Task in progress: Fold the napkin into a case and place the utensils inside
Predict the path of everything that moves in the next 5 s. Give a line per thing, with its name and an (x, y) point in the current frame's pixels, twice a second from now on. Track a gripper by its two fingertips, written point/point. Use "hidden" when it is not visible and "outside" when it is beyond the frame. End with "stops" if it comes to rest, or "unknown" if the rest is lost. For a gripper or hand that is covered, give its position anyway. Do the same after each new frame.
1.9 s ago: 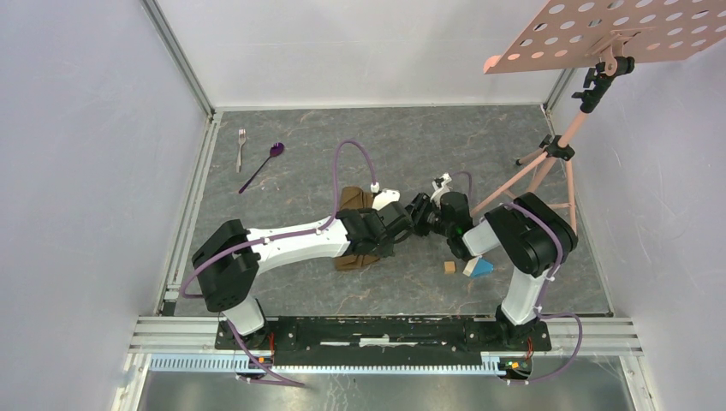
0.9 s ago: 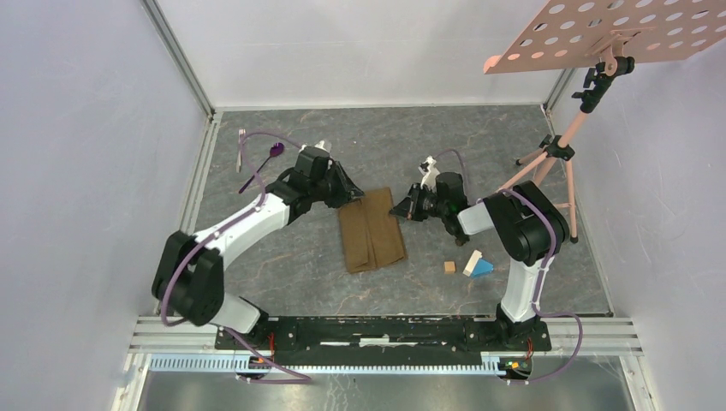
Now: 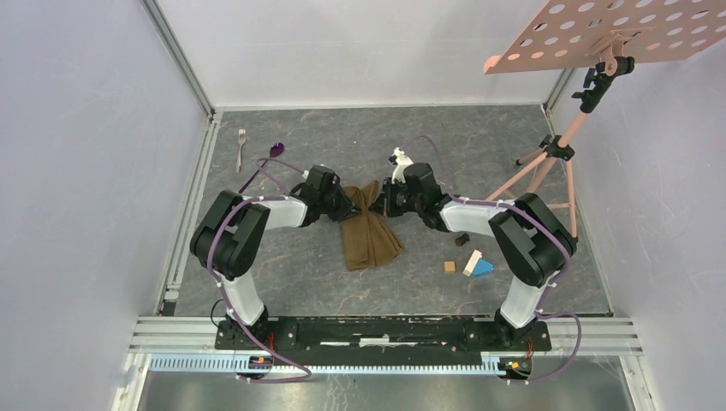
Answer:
robot's left gripper: (360, 211)/(360, 211) (354, 212)/(359, 209) (336, 227)/(344, 221) (347, 223)/(347, 223) (348, 224)/(348, 224) (346, 228)/(346, 228) (341, 232)/(343, 231) (321, 233)/(335, 223) (309, 212)/(322, 202) (339, 200)/(343, 198) (361, 200)/(362, 200)
robot's right gripper: (371, 208)/(371, 208) (363, 211)/(363, 211) (364, 212)/(364, 212) (357, 213)/(357, 213) (349, 216)/(349, 216) (349, 219)/(349, 219) (347, 220)/(347, 220) (344, 222)/(347, 223) (335, 224)/(346, 218) (360, 224)/(365, 221) (356, 240)/(358, 240)

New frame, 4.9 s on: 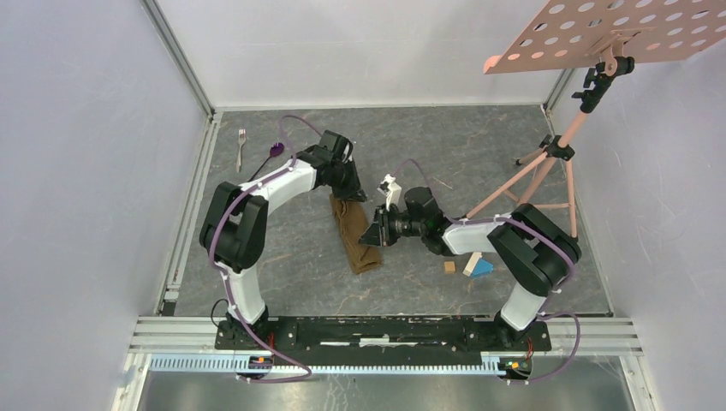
brown cloth napkin: (356, 233) (355, 233) (356, 235) (363, 241) (367, 242) stops
robot's left gripper: (365, 199)/(365, 199) (341, 203)/(341, 203) (336, 201)/(340, 200) (316, 204)/(332, 200) (286, 209)/(306, 202) (281, 213)/(301, 205) (279, 214)/(299, 206) (278, 214)/(298, 206) (276, 217)/(301, 207) (313, 223)/(326, 216) (340, 216)/(345, 216)
robot's right gripper: (359, 240)/(361, 239) (357, 260)/(358, 260) (351, 251)/(353, 250) (373, 264)/(375, 262) (340, 224)/(352, 210) (332, 218)/(343, 207) (333, 223)/(343, 212) (336, 221)/(344, 212) (341, 218)/(341, 218) (350, 210)/(350, 210) (351, 211)/(351, 211)

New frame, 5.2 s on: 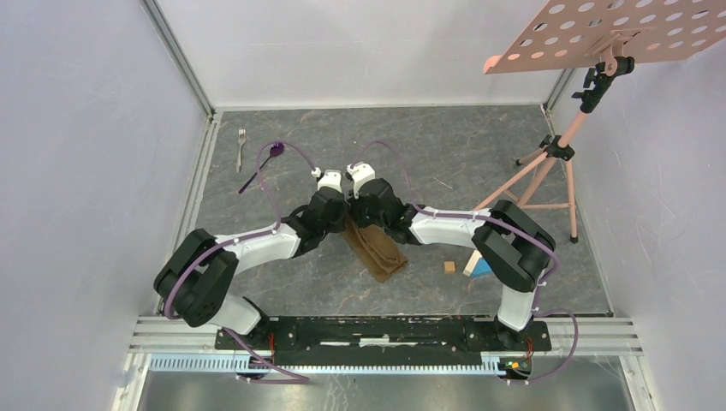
robot's right gripper: (352, 211)/(352, 211) (352, 211)/(352, 211) (352, 213)/(352, 213) (350, 223)/(350, 223) (349, 219)/(349, 219) (347, 226)/(349, 224) (347, 227)/(352, 223) (344, 225)/(352, 217) (340, 223)/(347, 216) (338, 226)/(344, 219) (344, 221)/(344, 221)

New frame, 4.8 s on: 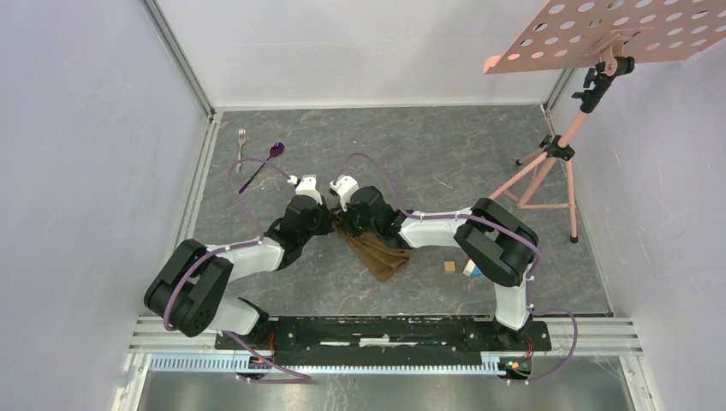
robot's left gripper: (333, 214)/(333, 214) (334, 213)/(334, 213) (334, 215)/(334, 215) (330, 217)/(330, 217) (327, 215)/(327, 215) (328, 216)/(328, 216) (327, 217)/(327, 217) (328, 218)/(328, 218) (325, 216)/(331, 214) (317, 231)/(327, 222) (336, 243)/(339, 238)
robot's right gripper: (342, 221)/(342, 221) (338, 218)/(338, 218) (336, 219)/(336, 219) (333, 222)/(335, 220) (339, 218)/(344, 215) (329, 222)/(329, 222) (334, 223)/(339, 221) (330, 222)/(330, 222) (336, 220)/(340, 218) (350, 237)/(356, 222) (359, 242)/(363, 231)

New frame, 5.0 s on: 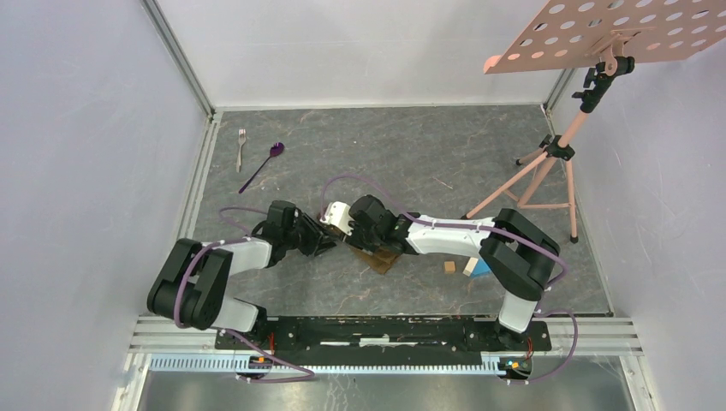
robot's left gripper: (335, 242)/(338, 238) (342, 239)/(342, 238) (344, 240)/(345, 237) (343, 243)/(343, 243) (341, 244)/(342, 243) (334, 211)/(334, 211) (333, 226)/(333, 226) (328, 223)/(328, 223) (327, 223)/(327, 223) (327, 223)/(327, 223) (326, 218)/(332, 214)
robot's right gripper: (359, 242)/(363, 232) (357, 245)/(362, 233) (354, 236)/(354, 236) (352, 238)/(352, 238) (353, 247)/(353, 247) (352, 246)/(352, 246) (350, 247)/(352, 244) (340, 244)/(344, 240) (355, 258)/(358, 254) (363, 264)/(366, 261) (337, 234)/(340, 231)

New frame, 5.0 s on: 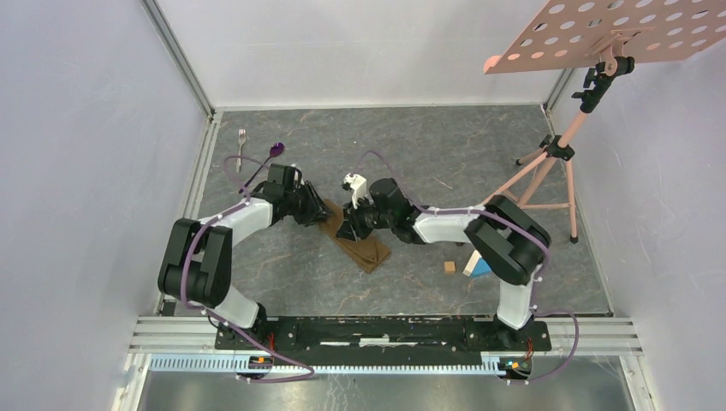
brown cloth napkin: (355, 235) (352, 235) (349, 235) (349, 235) (349, 235) (350, 237) (351, 237) (350, 238) (348, 240) (346, 242) (339, 246)
robot's left gripper: (326, 218)/(332, 214) (311, 210)/(313, 208) (308, 216)/(309, 215) (310, 217)/(310, 217) (310, 211)/(310, 210) (319, 211)/(319, 211) (309, 209)/(316, 204) (259, 212)/(278, 197) (257, 220)/(275, 206) stops
robot's right gripper: (337, 234)/(340, 231) (327, 223)/(327, 223) (322, 221)/(322, 221) (322, 220)/(322, 220) (322, 220)/(322, 220) (322, 220)/(322, 220) (323, 227)/(332, 217) (333, 244)/(346, 226) (331, 239)/(340, 227) (337, 232)/(337, 232) (341, 244)/(341, 244)

